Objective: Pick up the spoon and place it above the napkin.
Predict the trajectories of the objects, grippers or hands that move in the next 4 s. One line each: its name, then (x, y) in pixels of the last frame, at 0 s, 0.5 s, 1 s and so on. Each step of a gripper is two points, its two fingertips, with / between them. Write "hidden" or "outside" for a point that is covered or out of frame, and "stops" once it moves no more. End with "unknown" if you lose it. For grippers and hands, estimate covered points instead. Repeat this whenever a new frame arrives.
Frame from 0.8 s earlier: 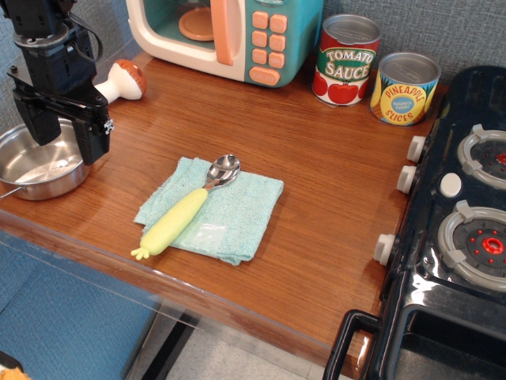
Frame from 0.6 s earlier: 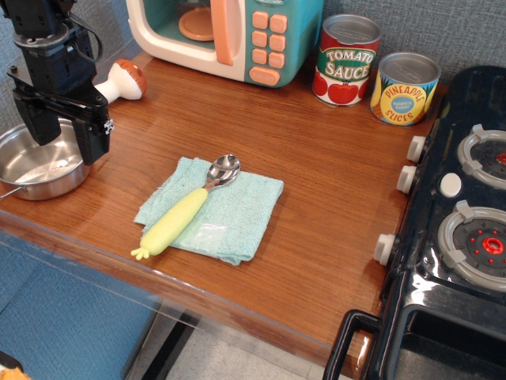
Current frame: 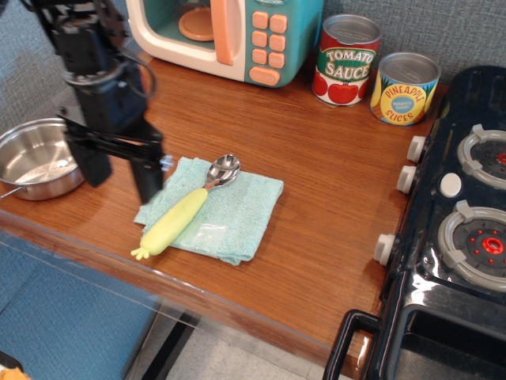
spoon with yellow-green handle: (186, 209) (186, 209) (186, 209) (184, 210) (190, 197) (234, 159) (283, 130) (293, 132) (294, 131)
black robot gripper: (97, 184)/(150, 200) (129, 211)/(184, 231) (142, 222)/(183, 238) (149, 230)/(177, 240) (158, 215)/(183, 224) (204, 177)/(229, 184) (258, 148)/(282, 152) (260, 135)/(293, 141) (244, 114)/(291, 122)

